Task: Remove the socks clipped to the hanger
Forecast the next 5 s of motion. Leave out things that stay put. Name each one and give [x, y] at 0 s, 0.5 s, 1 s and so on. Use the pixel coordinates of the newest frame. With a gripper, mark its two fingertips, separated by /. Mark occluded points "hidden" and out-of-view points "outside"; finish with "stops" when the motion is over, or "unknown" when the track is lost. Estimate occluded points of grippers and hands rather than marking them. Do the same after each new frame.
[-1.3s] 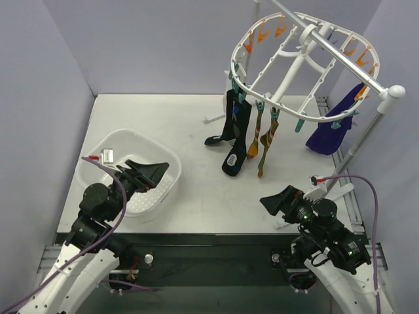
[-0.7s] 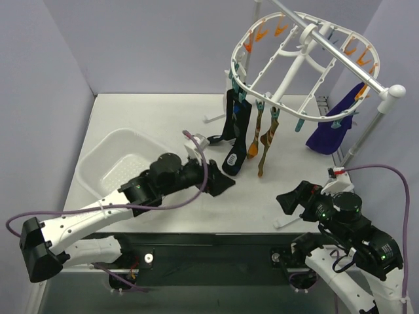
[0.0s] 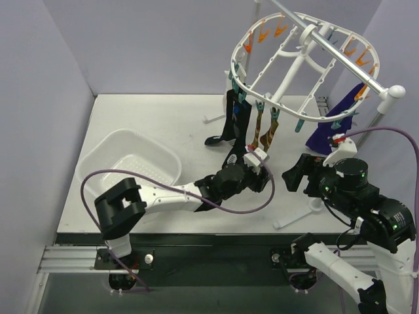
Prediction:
olive and orange striped sock: [268, 143] [269, 143] [270, 144] [271, 144] [272, 144] [275, 155] [277, 164] [277, 172] [275, 175] [273, 181] [245, 171]
purple sock: [334, 124] [334, 124] [334, 123] [334, 123] [335, 122] [338, 122] [337, 119] [333, 114] [334, 113] [337, 115] [337, 115]
robot's left gripper: [262, 165]/[272, 174] [267, 153]/[274, 158] [271, 152]/[271, 152] [269, 143]/[279, 150] [272, 148]/[272, 148] [280, 164]/[280, 164] [280, 179]/[280, 179] [279, 178]/[279, 178] [277, 180]/[277, 180] [275, 180]/[275, 180] [265, 182]/[265, 182]
robot's right gripper: [284, 174]/[307, 176] [286, 171]/[308, 173] [282, 167]/[304, 169] [279, 167]/[301, 168] [283, 157]/[306, 160] [282, 143]/[303, 146] [270, 131]/[291, 134] [272, 127]/[292, 129] [276, 121]/[290, 122] [282, 120]/[287, 120] [283, 120]/[286, 120]

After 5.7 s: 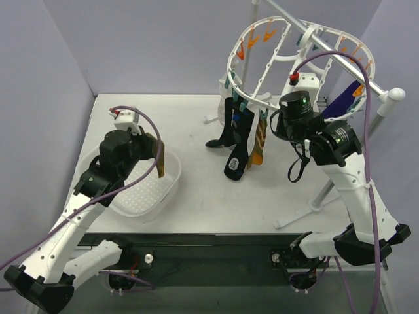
olive and orange striped sock: [156, 152] [136, 179] [131, 175] stops
olive and orange striped sock: [258, 144] [260, 144] [261, 145] [261, 140] [262, 140] [261, 144] [259, 158] [261, 170] [262, 175] [262, 176] [258, 176]
black sock with blue patch: [240, 143] [241, 143] [242, 144] [243, 142] [242, 142] [241, 141] [241, 142] [243, 144] [245, 147] stops
black sock with blue patch: [226, 128] [227, 128] [228, 129] [227, 128] [227, 127] [226, 126] [226, 126] [227, 129] [229, 132] [230, 135] [230, 136]
robot's left gripper: [153, 139]/[153, 139] [125, 146]/[150, 142] [206, 155]/[222, 167] [244, 158]/[262, 174] [257, 143]/[273, 153] [265, 147]/[265, 147] [262, 161]/[262, 161] [263, 168]/[263, 168] [264, 176]/[264, 176] [263, 176]/[263, 176] [261, 175]/[261, 175]
robot's right gripper: [284, 122]/[287, 122] [285, 123]/[288, 123] [278, 124]/[289, 125] [272, 128]/[292, 129] [273, 135]/[293, 137] [271, 138]/[289, 140] [271, 133]/[286, 135] [272, 127]/[289, 129] [263, 128]/[281, 129] [265, 126]/[283, 127] [267, 125]/[285, 127]

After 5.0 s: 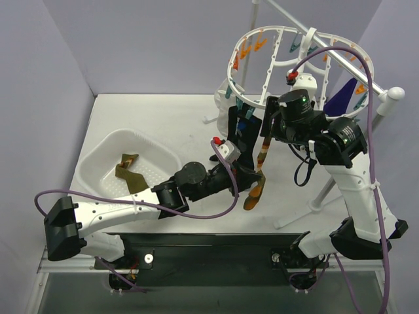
olive and orange striped sock: [258, 176] [259, 176] [261, 177] [261, 178] [258, 174] [247, 194] [183, 157] [129, 158] [134, 182] stops
black sock with blue patch: [247, 149] [246, 149] [247, 150] [247, 150] [250, 153] [252, 154] [253, 155] [253, 155] [254, 155] [254, 156] [256, 158]
black sock with blue patch: [230, 136] [230, 136] [230, 137] [231, 137] [236, 140] [237, 141] [238, 143] [238, 144] [238, 144] [240, 145] [242, 146]
white socks: [227, 109] [227, 109] [227, 109] [227, 109] [230, 113] [230, 113] [232, 114] stops
robot's left gripper: [261, 175]/[261, 175] [261, 176]/[261, 176] [262, 178]/[262, 178] [262, 180]/[262, 180] [255, 182]/[255, 182] [249, 192]/[249, 192] [165, 142]/[165, 142] [121, 140]/[134, 136] [176, 144]/[191, 148] [232, 161]/[246, 176] [233, 159]/[247, 164]
robot's right gripper: [267, 125]/[285, 127] [262, 126]/[281, 127] [266, 121]/[281, 124] [270, 120]/[277, 122] [279, 122]/[285, 124] [280, 121]/[286, 123] [282, 123]/[288, 125] [282, 123]/[288, 125] stops

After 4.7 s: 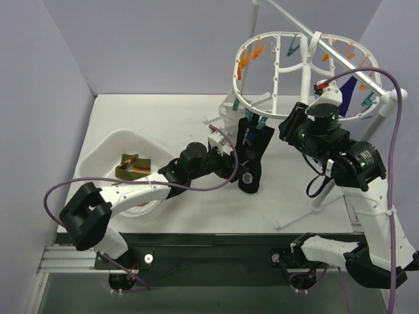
black sock with blue patch: [255, 157] [258, 158] [259, 161] [261, 165] [266, 174] [270, 180] [272, 183] [274, 184] [276, 184] [281, 183] [284, 183]
black sock with blue patch: [241, 146] [242, 146] [243, 147] [243, 149] [246, 153] [250, 156] [254, 158] [257, 159] [259, 160] [260, 161] [260, 166]
purple sock: [341, 106] [341, 105] [340, 105] [339, 105] [333, 106] [326, 106] [323, 105] [321, 105] [319, 104] [316, 104] [315, 103]
white socks: [232, 116] [231, 116] [231, 116] [230, 116] [232, 119] [234, 123] [235, 127] [237, 128] [240, 129] stops
robot's left gripper: [233, 158]/[248, 169] [240, 162]/[250, 165] [251, 167]/[251, 167] [257, 189]/[257, 189] [264, 204]/[264, 204] [265, 210]/[265, 210] [268, 215]/[268, 215] [273, 214]/[273, 214] [276, 215]/[276, 215] [265, 192]/[270, 206] [272, 147]/[281, 159]
robot's right gripper: [284, 126]/[289, 128] [283, 127]/[288, 128] [282, 128]/[288, 129] [272, 136]/[289, 139] [265, 156]/[285, 158] [264, 174]/[281, 174] [265, 175]/[276, 175] [259, 175]/[277, 174] [268, 175]/[270, 175] [277, 177]/[277, 177] [277, 180]/[278, 180]

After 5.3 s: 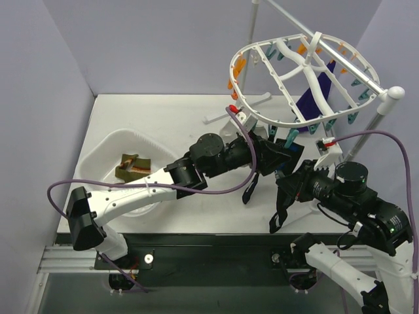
black sock with blue patch: [286, 184] [287, 184] [287, 184] [287, 184] [286, 185] [288, 186] [290, 186] [291, 186] [290, 189] [288, 193] [289, 189]
black sock with blue patch: [260, 169] [261, 168] [261, 168] [262, 170] [261, 169] [260, 164] [270, 156] [270, 161] [268, 160] [267, 159] [264, 161]
white round clip hanger: [304, 80] [304, 80] [304, 80] [305, 80] [304, 80] [307, 83] [310, 81] [314, 83] [311, 82] [306, 81] [305, 81]
purple sock: [314, 102] [314, 102] [315, 103] [316, 102] [318, 103] [317, 108] [314, 101] [324, 105] [321, 105] [315, 103] [316, 105]
white socks: [240, 132] [243, 133] [244, 134] [247, 134] [246, 134] [244, 134] [248, 135] [249, 135] [246, 134] [243, 133] [240, 132]
robot's left gripper: [279, 146]/[291, 157] [284, 134]/[298, 145] [289, 127]/[302, 135] [289, 133]/[304, 141] [282, 135]/[298, 144] [276, 133]/[291, 140] [287, 136]/[300, 141] [294, 134]/[305, 139] [298, 133]/[303, 135] [293, 133]/[300, 136] [275, 149]/[286, 161]
robot's right gripper: [278, 181]/[279, 181] [279, 181]/[280, 181] [279, 182]/[279, 182] [280, 183]/[281, 183] [281, 184]/[282, 184] [282, 186]/[283, 186] [282, 186]/[283, 186] [282, 186]/[282, 186] [280, 187]/[281, 187] [280, 196]/[280, 195] [284, 190]/[285, 190]

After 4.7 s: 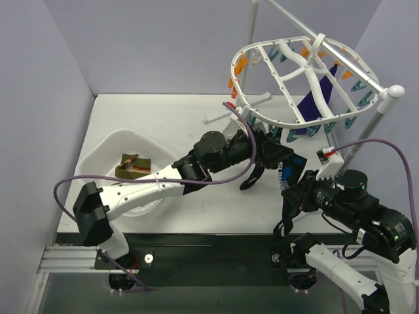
black sock with blue patch: [289, 191] [289, 186] [288, 183] [287, 182] [284, 181] [267, 184] [208, 177] [169, 167] [148, 166] [147, 172] [142, 171]
robot's left gripper: [280, 143]/[293, 150] [271, 167]/[278, 183] [281, 215]/[285, 235] [284, 207]/[294, 226] [282, 199]/[287, 204] [268, 197]/[268, 197] [205, 171]/[206, 171] [134, 138]/[134, 138] [135, 148]/[156, 144] [213, 166]/[226, 177] [242, 160]/[257, 175]
robot's right gripper: [283, 192]/[284, 192] [284, 188]/[285, 188] [282, 185]/[282, 185] [280, 186]/[280, 186] [278, 186]/[279, 186] [272, 186]/[281, 186] [268, 185]/[283, 185] [265, 184]/[281, 185] [265, 184]/[281, 185] [265, 184]/[282, 184] [271, 182]/[287, 182]

